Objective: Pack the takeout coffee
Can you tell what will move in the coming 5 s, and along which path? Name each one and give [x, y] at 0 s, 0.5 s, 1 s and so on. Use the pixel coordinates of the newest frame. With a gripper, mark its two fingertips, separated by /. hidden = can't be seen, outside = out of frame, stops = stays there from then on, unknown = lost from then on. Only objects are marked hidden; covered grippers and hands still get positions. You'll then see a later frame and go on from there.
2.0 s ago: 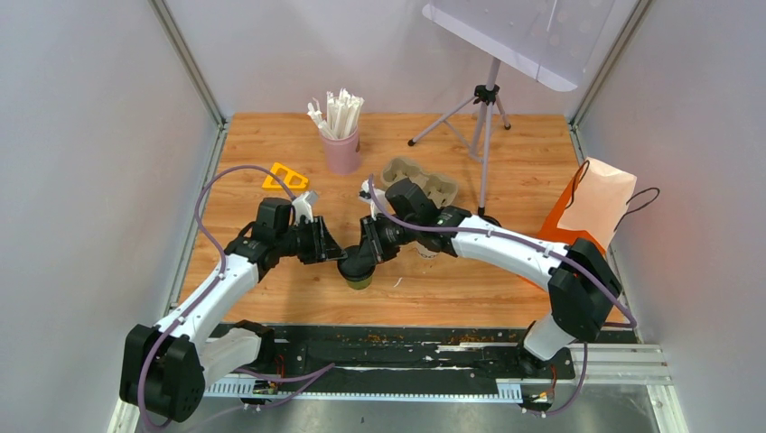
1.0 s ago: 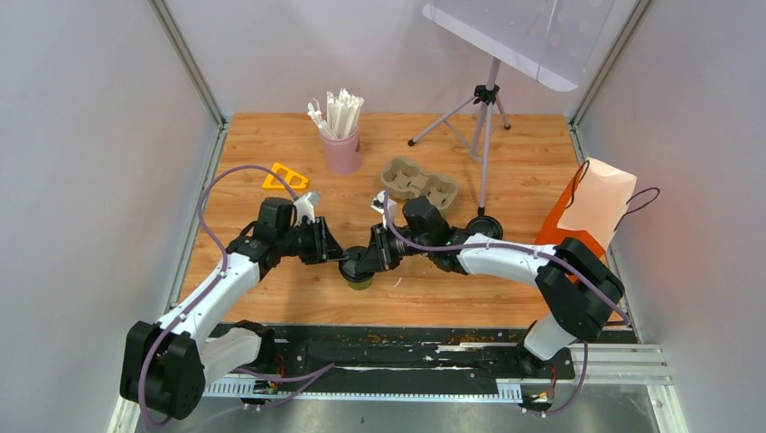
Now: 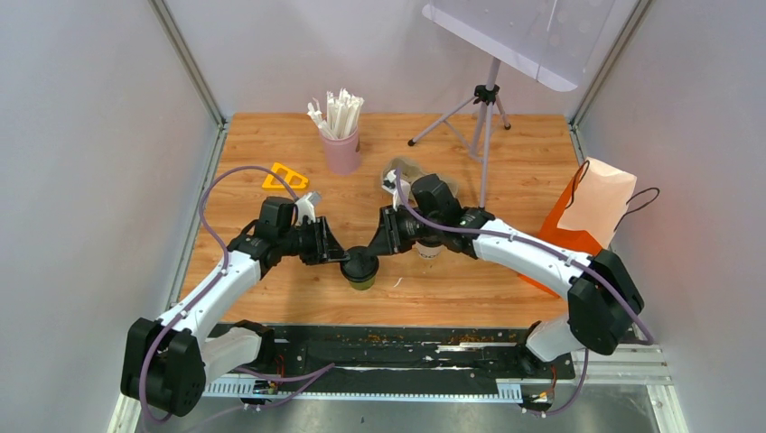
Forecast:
green coffee cup with black lid: [360, 269] [360, 269] [360, 269] [360, 269] [360, 269] [362, 270] [372, 272] [412, 275] [449, 267] [456, 263] [456, 263]
robot's left gripper: [341, 258]/[348, 256] [338, 258]/[348, 256] [305, 204]/[335, 203] [236, 205]/[275, 203] [231, 214]/[270, 210] [227, 217]/[266, 213] [235, 222]/[274, 219] [241, 223]/[279, 221] [246, 226]/[283, 224] [248, 228]/[285, 226] [258, 234]/[295, 233]
robot's right gripper: [366, 252]/[369, 251] [365, 256]/[368, 255] [347, 255]/[374, 240] [343, 267]/[373, 245] [347, 271]/[373, 250] [347, 271]/[369, 251] [359, 272]/[382, 254] [401, 278]/[426, 262] [441, 259]/[469, 250] [440, 253]/[476, 241] [483, 190]/[529, 188]

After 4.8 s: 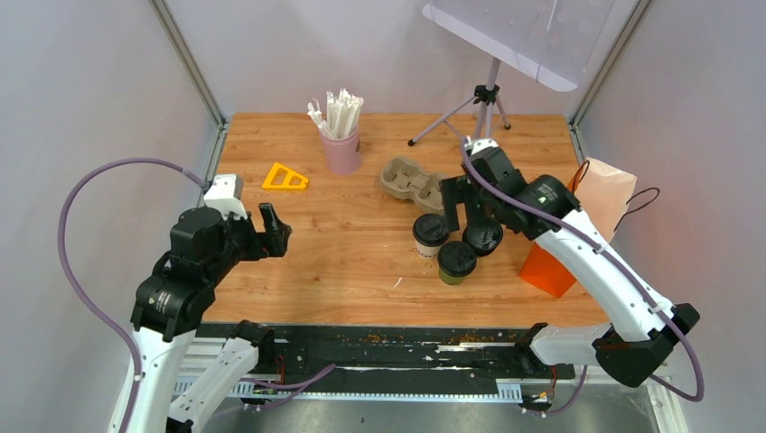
orange paper bag: [579, 227] [579, 227] [579, 224] [579, 222] [601, 193] [568, 178] [494, 178] [377, 194] [324, 223] [323, 241] [323, 242]
robot's left gripper: [252, 229]/[289, 227] [263, 239]/[299, 239] [269, 243]/[304, 243] [270, 241]/[304, 241] [274, 240]/[307, 240] [253, 216]/[290, 213] [233, 194]/[275, 190] [206, 170]/[252, 166] [231, 191]/[272, 188] [248, 221]/[284, 219] [249, 215]/[287, 214]
robot's right gripper: [451, 219]/[493, 211] [529, 175]/[579, 179] [553, 185]/[598, 193] [570, 191]/[572, 191] [596, 166]/[598, 166] [577, 156]/[579, 156] [508, 162]/[509, 162] [382, 181]/[384, 180] [334, 221]/[334, 218] [328, 254]/[328, 243] [328, 253]/[337, 209]

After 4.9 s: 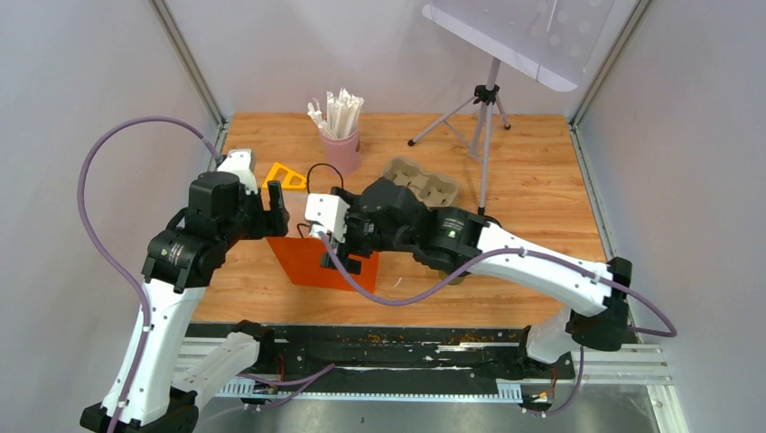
robot's left gripper: [250, 216]/[287, 214] [236, 219]/[277, 218] [231, 241]/[271, 240] [234, 250]/[273, 249] [241, 247]/[279, 245] [239, 248]/[277, 246] [238, 247]/[277, 245] [235, 246]/[275, 244] [233, 233]/[274, 230] stops
robot's right gripper: [326, 256]/[333, 216] [363, 190]/[389, 156] [395, 171]/[413, 152] [415, 179]/[427, 167] [418, 179]/[427, 168] [416, 182]/[423, 172] [417, 186]/[422, 179] stops

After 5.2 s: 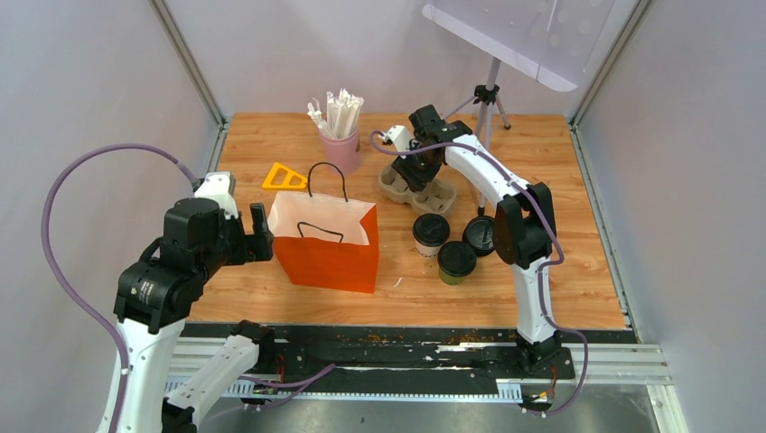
cardboard cup carrier: [418, 188] [418, 188] [417, 188] [416, 186] [419, 169] [419, 140] [372, 151] [324, 171] [309, 183] [313, 200] [321, 211]
robot's left gripper: [230, 238]/[272, 236] [231, 239]/[272, 236] [230, 239]/[272, 236] [231, 239]/[272, 237] [231, 239]/[272, 237] [236, 231]/[277, 228] [237, 221]/[273, 215] [236, 219]/[266, 211] [246, 226]/[273, 218] [250, 224]/[275, 216] [254, 227]/[278, 220]
robot's right gripper: [414, 189]/[422, 179] [415, 190]/[421, 181] [415, 190]/[420, 183] [415, 186]/[420, 179] [416, 174]/[421, 167] [417, 135]/[425, 127] [373, 156]/[379, 146] [320, 176]/[325, 165] [309, 185]/[314, 174] [314, 207]/[317, 197] [323, 217]/[326, 206]

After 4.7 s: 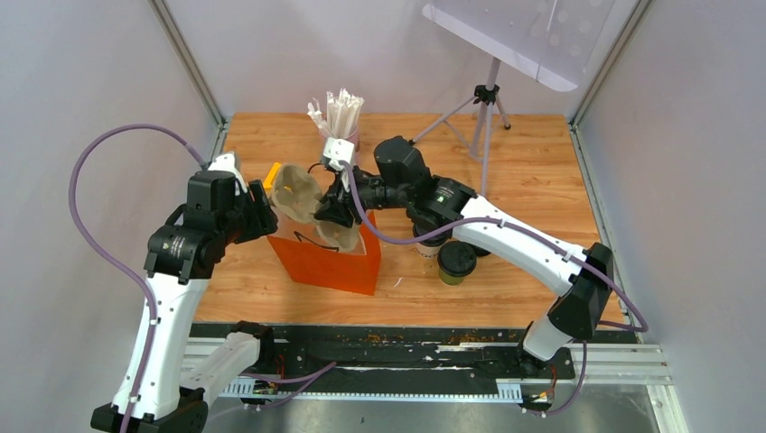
orange paper bag: [326, 244] [332, 248] [337, 250] [342, 250] stops
cardboard cup carrier: [316, 208] [326, 214] [333, 218] [344, 222] hidden hidden hidden hidden hidden hidden hidden
robot's left gripper: [250, 224]/[275, 217] [254, 220]/[277, 214] [272, 212]/[291, 208] [291, 213]/[291, 213] [298, 215]/[298, 215] [301, 220]/[301, 220] [300, 225]/[300, 225] [295, 227]/[295, 227] [292, 226]/[292, 226] [271, 212]/[297, 207] [263, 228]/[298, 221]
robot's right gripper: [316, 213]/[320, 203] [328, 220]/[331, 209] [334, 224]/[337, 214] [346, 230]/[349, 219] [352, 239]/[356, 228] [353, 250]/[356, 240] [358, 258]/[361, 248] [355, 255]/[360, 238] [346, 242]/[352, 223] [344, 222]/[356, 197] [404, 188]/[435, 165]

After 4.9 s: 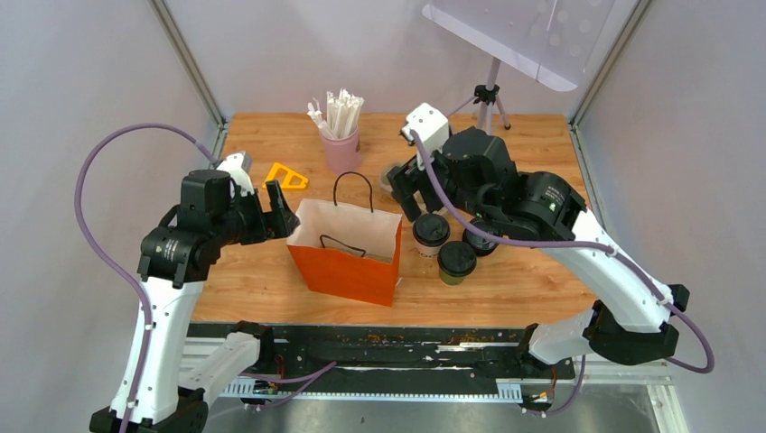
robot's right gripper: [395, 192]/[425, 167] [454, 220]/[487, 206] [448, 253]/[477, 241] [446, 256]/[475, 242] [443, 260]/[473, 245] [441, 259]/[469, 244] [444, 262]/[474, 245] [444, 262]/[473, 246] [442, 261]/[469, 247] [444, 261]/[470, 248] [446, 255]/[473, 241]

